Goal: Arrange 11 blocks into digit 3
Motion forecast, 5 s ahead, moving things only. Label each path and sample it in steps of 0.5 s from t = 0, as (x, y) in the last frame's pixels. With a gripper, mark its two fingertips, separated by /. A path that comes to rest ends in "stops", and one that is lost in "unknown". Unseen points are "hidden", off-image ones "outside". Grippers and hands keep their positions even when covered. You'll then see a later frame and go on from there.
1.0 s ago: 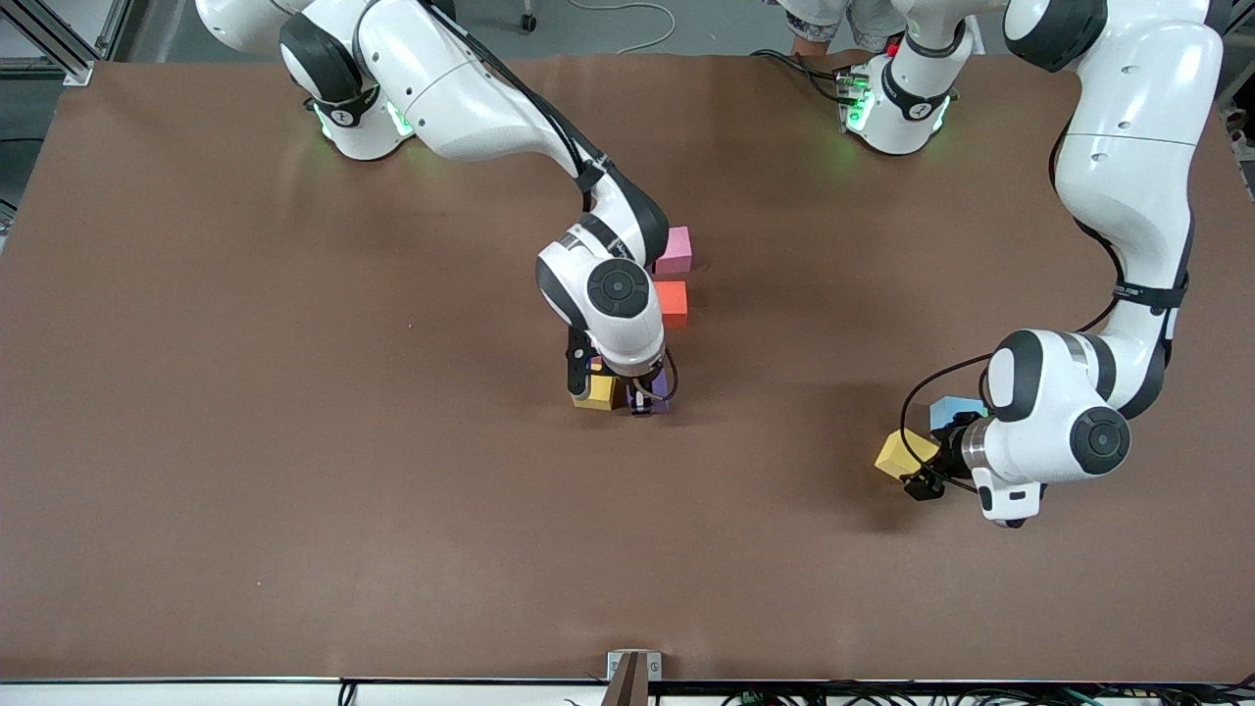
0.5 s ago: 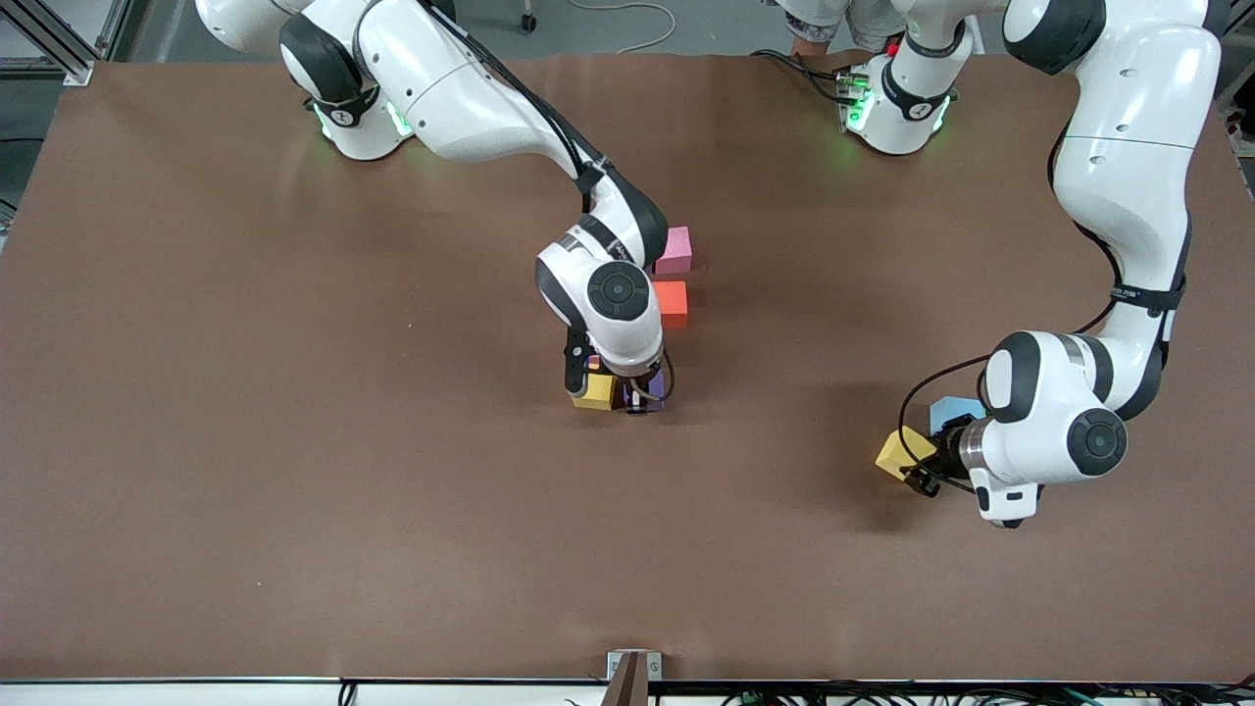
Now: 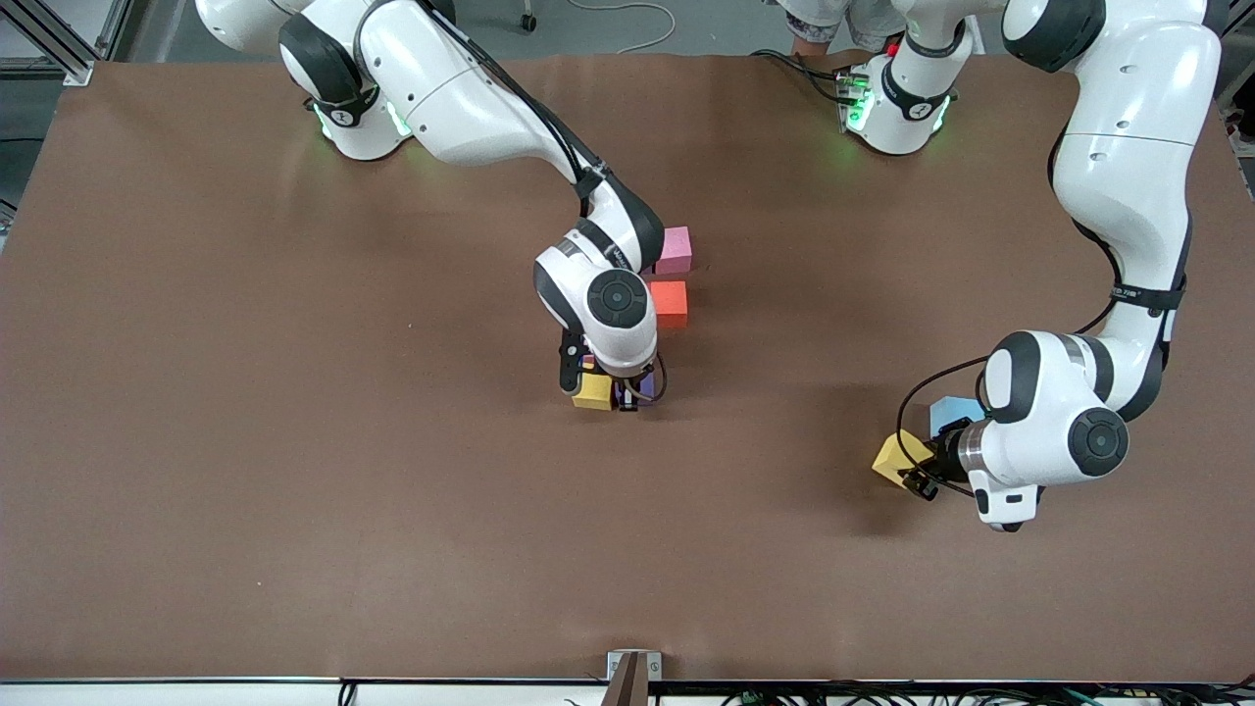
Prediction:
yellow cube: (902, 459) (882, 458) (859, 455) (824, 448) (806, 444) (789, 440) (777, 437) (773, 435) (773, 435) (753, 428) (719, 416)
robot's left gripper: (905, 475)/(921, 451) (896, 479)/(911, 453) (864, 474)/(877, 446) (829, 466)/(840, 437) (812, 463)/(822, 433) (794, 458)/(804, 428) (782, 454)/(791, 423) (778, 452)/(787, 422) (779, 452)/(787, 421) (766, 446)/(772, 414) (736, 429)/(737, 397)
robot's right gripper: (632, 368)/(631, 399) (628, 366)/(628, 397) (627, 364)/(628, 396) (627, 364)/(628, 396) (627, 364)/(628, 396) (628, 366)/(628, 396) (626, 373)/(625, 403) (625, 376)/(624, 405) (627, 364)/(625, 411) (626, 358)/(624, 408) (611, 351)/(622, 404)

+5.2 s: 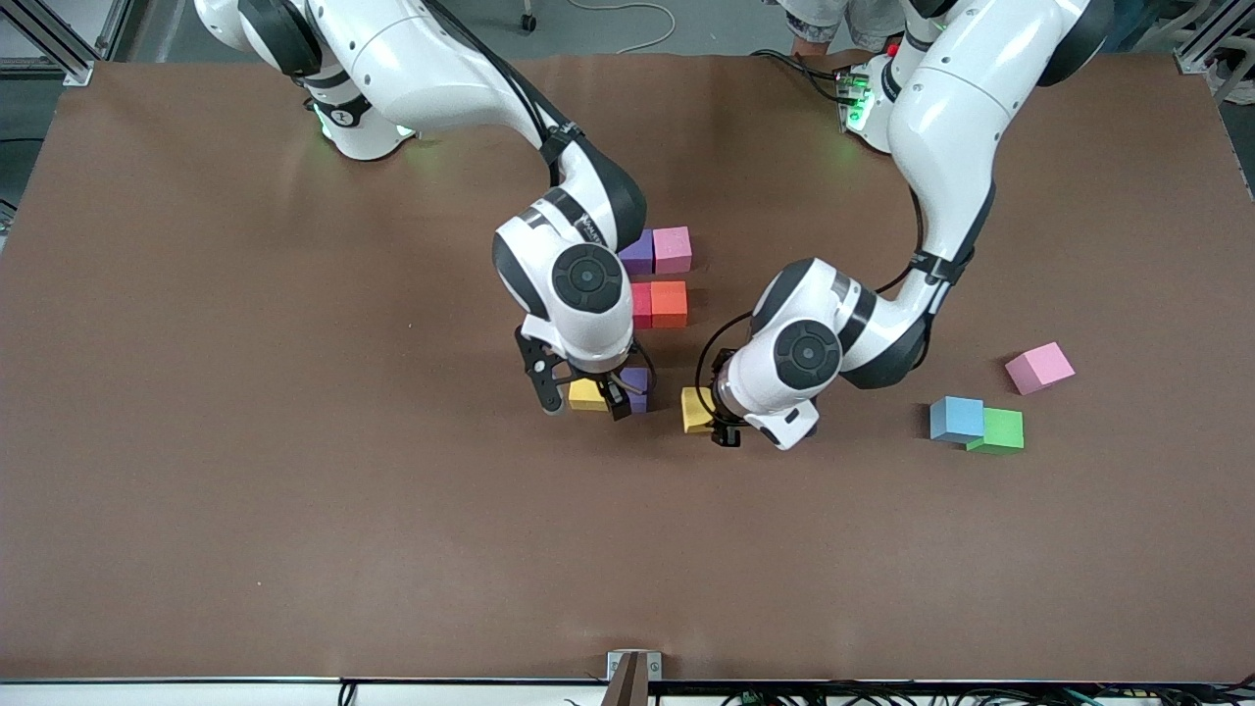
yellow cube: (702, 410) (683, 406) (676, 399) (672, 394) stops
robot's left gripper: (712, 424)/(712, 392) (690, 424)/(691, 394) (679, 411)/(680, 382) (677, 408)/(679, 379) (672, 404)/(674, 375) (671, 405)/(674, 374) (677, 433)/(684, 379) (737, 387)/(775, 337) (930, 316)/(1006, 294) (988, 257)/(1077, 250) (1040, 210)/(1127, 207)
robot's right gripper: (592, 355)/(614, 405) (512, 383)/(555, 421) (413, 378)/(467, 404) (307, 372)/(372, 381) (193, 346)/(265, 342) (118, 321)/(196, 322) (129, 315)/(208, 314) (130, 302)/(210, 300) (125, 275)/(206, 272) (122, 256)/(201, 254) (116, 244)/(198, 241)

